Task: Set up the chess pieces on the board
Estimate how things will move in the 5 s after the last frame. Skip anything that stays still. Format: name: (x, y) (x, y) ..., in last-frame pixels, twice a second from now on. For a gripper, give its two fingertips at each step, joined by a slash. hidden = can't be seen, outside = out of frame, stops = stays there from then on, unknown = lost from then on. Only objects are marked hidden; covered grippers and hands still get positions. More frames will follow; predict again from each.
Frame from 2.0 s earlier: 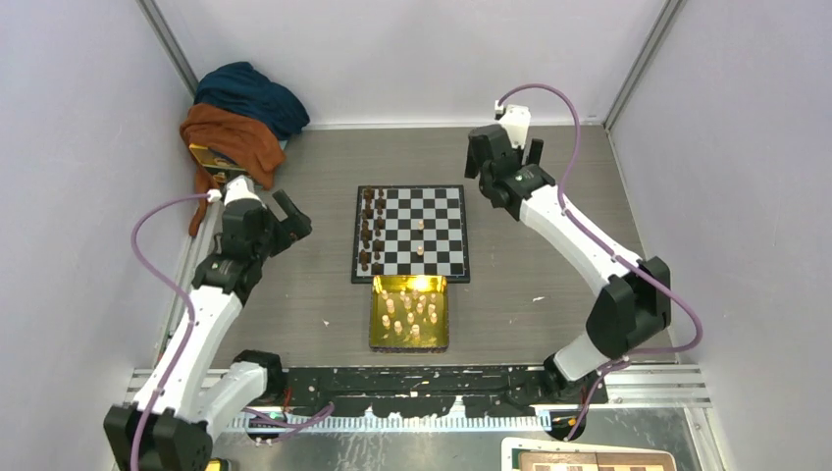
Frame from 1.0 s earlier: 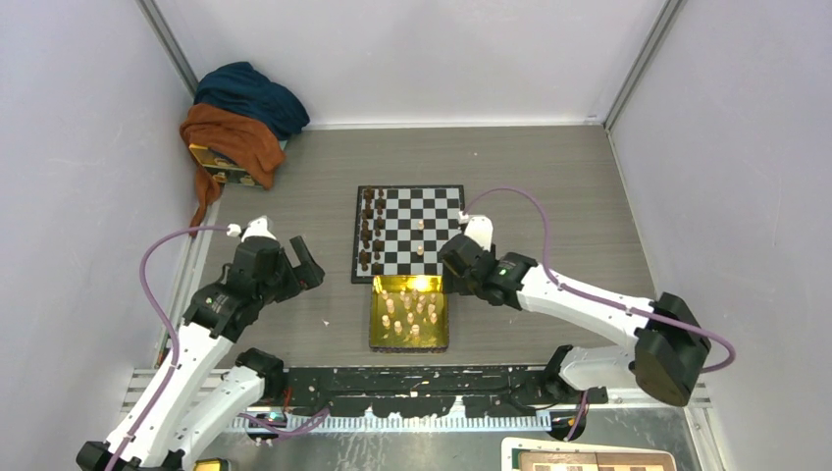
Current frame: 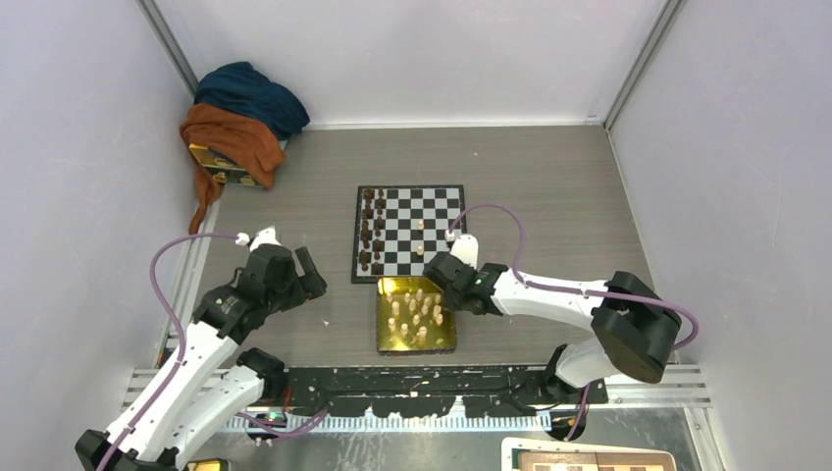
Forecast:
gold tin tray: (416, 316) (420, 310) (451, 255) (484, 215) (502, 204) (506, 209) (511, 206) stops
light wooden pawn: (416, 319) (419, 312) (455, 258) (488, 219) (506, 208) (509, 212) (513, 210) (515, 208) (516, 209) hidden hidden
tall light wooden chess piece: (397, 308) (397, 301) (435, 242) (473, 205) (491, 207) (497, 218) (503, 216) (505, 212) (505, 212) (506, 212) hidden
robot's left gripper: (292, 295)/(323, 283) (293, 296)/(325, 283) (293, 294)/(325, 281) (292, 294)/(324, 283) (292, 293)/(326, 284) (295, 290)/(330, 281) (297, 288)/(332, 281) (297, 286)/(333, 280) (296, 283)/(335, 276) (305, 278)/(340, 267) (305, 278)/(341, 267)
robot's right gripper: (452, 298)/(452, 298) (457, 290)/(458, 290) (493, 245)/(494, 245) (531, 225)/(532, 225) (547, 222)/(547, 222) (541, 227)/(541, 227) (546, 229)/(546, 229) (542, 224)/(547, 233) (534, 200)/(546, 212) (481, 182)/(497, 187) (429, 221)/(442, 220)

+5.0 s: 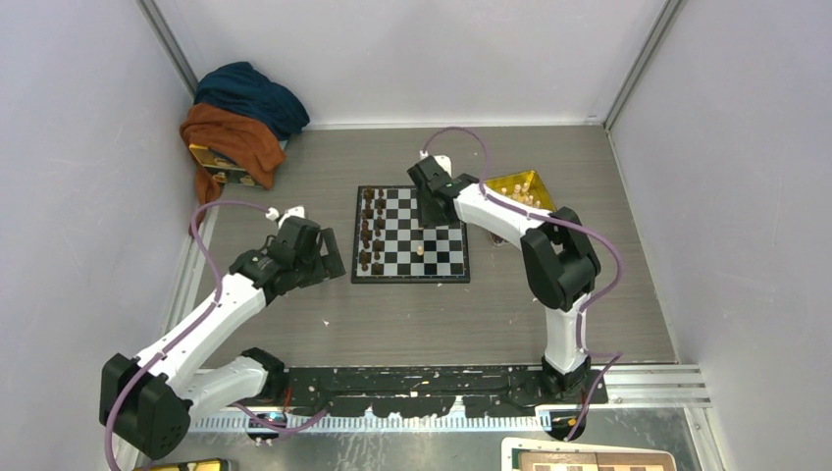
light wooden pawn: (420, 225) (420, 225) (420, 225) (420, 224) (428, 213) (442, 198) stops
robot's right gripper: (428, 223)/(442, 221) (415, 221)/(429, 219) (417, 224)/(426, 222) (419, 222)/(422, 221) (422, 202)/(426, 201) (444, 191)/(447, 191) (440, 187)/(443, 187) (437, 190)/(446, 189) (436, 192)/(448, 190) (416, 238)/(430, 235) (414, 249)/(428, 245)

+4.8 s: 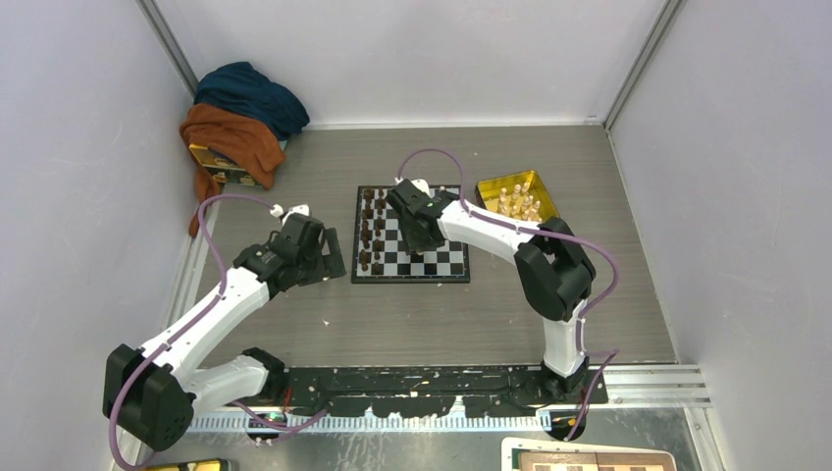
light wooden pawn: (420, 250) (420, 250) (420, 250) hidden hidden (442, 200) stops
robot's right gripper: (415, 250)/(429, 246) (414, 249)/(425, 246) (418, 248)/(420, 248) (426, 226)/(428, 226) (445, 197)/(446, 197) (440, 199)/(442, 199) (442, 202)/(444, 202) (442, 201)/(444, 201) (439, 201)/(446, 201) (442, 201)/(453, 201) (491, 178)/(501, 181)

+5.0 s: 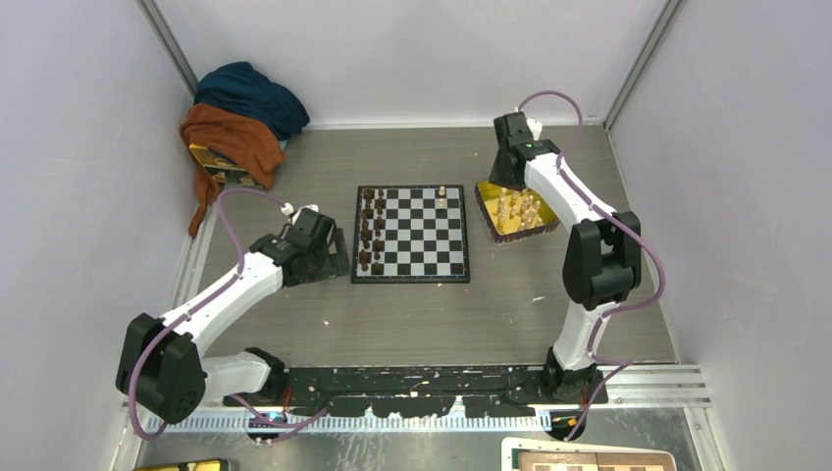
light wooden pawn: (516, 210) (516, 210) (516, 210) hidden hidden hidden hidden hidden (442, 213) stops
robot's right gripper: (498, 183)/(508, 186) (511, 199)/(518, 202) (514, 206)/(520, 209) (512, 211)/(518, 214) (514, 208)/(517, 209) (513, 196)/(517, 197) (464, 186)/(468, 186) (443, 208)/(446, 208) (441, 214)/(444, 213) stops

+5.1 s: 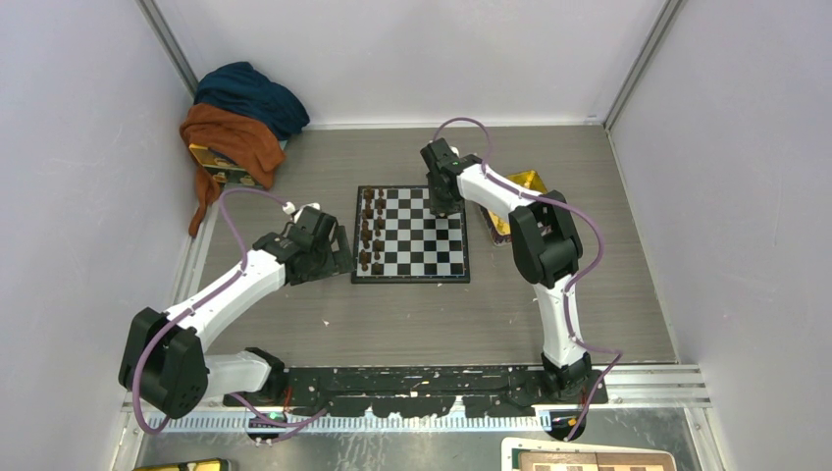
tall light wooden chess piece: hidden (506, 212) (506, 212) (506, 212) (506, 212) (505, 210) (505, 208) (504, 206) (484, 208) (462, 211) (458, 220)
robot's right gripper: (437, 214)/(446, 214) (445, 190)/(454, 189) (495, 198)/(504, 199) (504, 207)/(512, 209) (502, 210)/(511, 212) (502, 210)/(510, 212) (503, 210)/(509, 211) (503, 201)/(509, 202) (486, 184)/(492, 185) (460, 204)/(466, 204) (456, 217)/(461, 217)

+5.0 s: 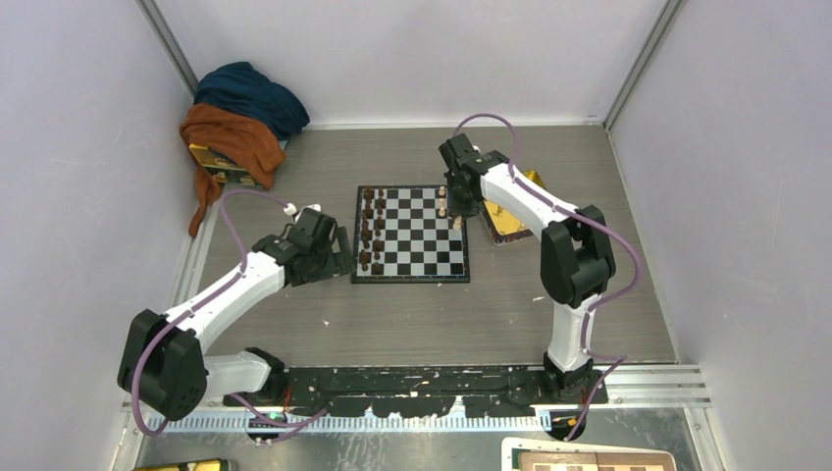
robot's right gripper: (455, 217)/(461, 217) (452, 219)/(458, 219) (452, 221)/(458, 221) (454, 217)/(460, 216) (454, 213)/(460, 213) (453, 215)/(464, 215) (456, 192)/(468, 192) (499, 180)/(510, 182) (498, 195)/(509, 198) (499, 201)/(508, 204) (502, 202)/(505, 203)

